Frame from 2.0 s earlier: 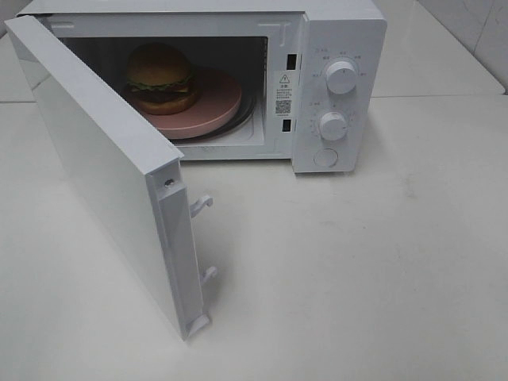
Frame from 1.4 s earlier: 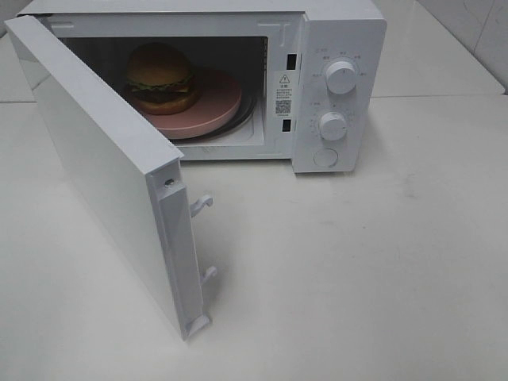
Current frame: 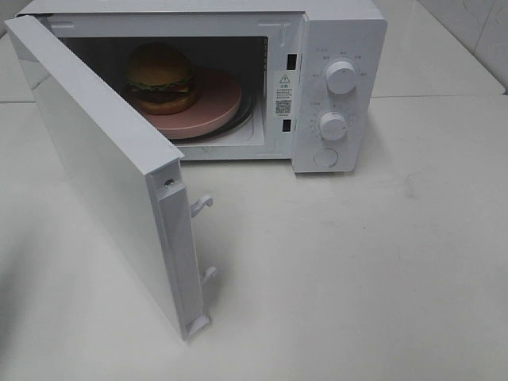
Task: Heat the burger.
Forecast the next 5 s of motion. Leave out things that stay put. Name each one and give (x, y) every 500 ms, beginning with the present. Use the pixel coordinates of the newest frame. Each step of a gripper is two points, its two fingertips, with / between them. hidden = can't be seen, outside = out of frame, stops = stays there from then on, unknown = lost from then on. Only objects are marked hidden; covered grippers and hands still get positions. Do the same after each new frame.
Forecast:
white microwave door: (111, 167) (111, 167) (111, 167) (126, 154) (144, 139) (163, 124) (169, 111) (169, 101) (169, 95) stops
left gripper: outside outside (33, 129)/(40, 137) (70, 121)/(77, 127) (115, 110)/(123, 115) (160, 100)/(170, 103) (193, 89)/(204, 91) (219, 81)/(229, 83) (239, 73)/(250, 75) (256, 79)/(266, 80) (264, 90)/(274, 93)

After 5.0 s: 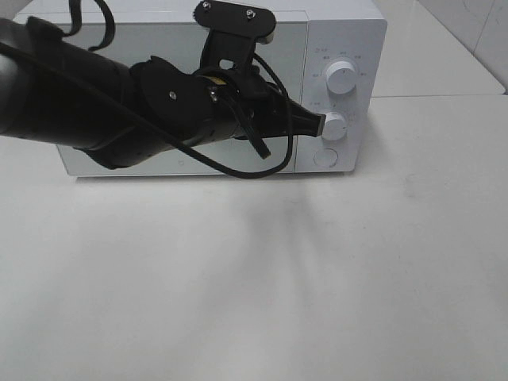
left gripper: (264, 90)/(274, 93) (270, 132)/(281, 135) (208, 151)/(220, 155) outside outside outside outside outside outside outside outside

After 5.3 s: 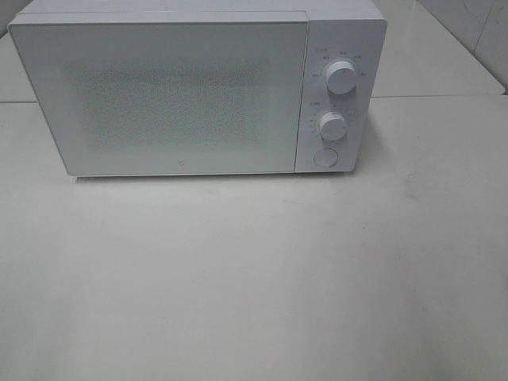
right gripper: outside outside (484, 99)/(506, 97) (448, 81)/(486, 73) (427, 99)/(461, 94) (397, 116)/(428, 116) (364, 134)/(393, 138) (331, 130)/(363, 134) (315, 127)/(351, 130) (308, 126)/(347, 128) (305, 128)/(346, 129)

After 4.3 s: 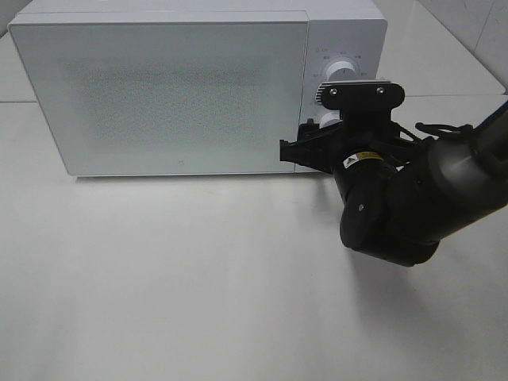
right gripper: (309, 125)/(348, 128) (306, 128)/(347, 129) (305, 129)/(346, 129) (312, 126)/(346, 128) (318, 124)/(345, 126) (324, 118)/(342, 133) (329, 114)/(337, 137) (334, 113)/(331, 139) stops

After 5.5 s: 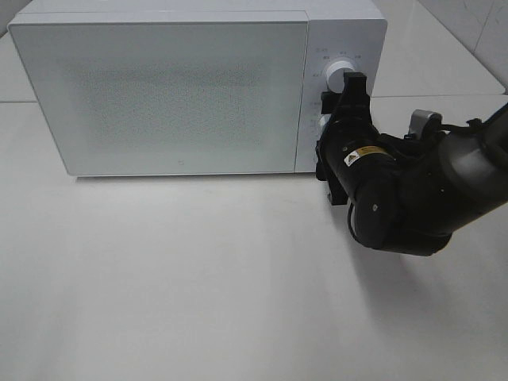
right gripper: (328, 98)/(325, 149) (317, 126)/(322, 172) (309, 168)/(311, 208) (327, 202)/(350, 251) (389, 208)/(425, 267) outside outside outside outside outside outside

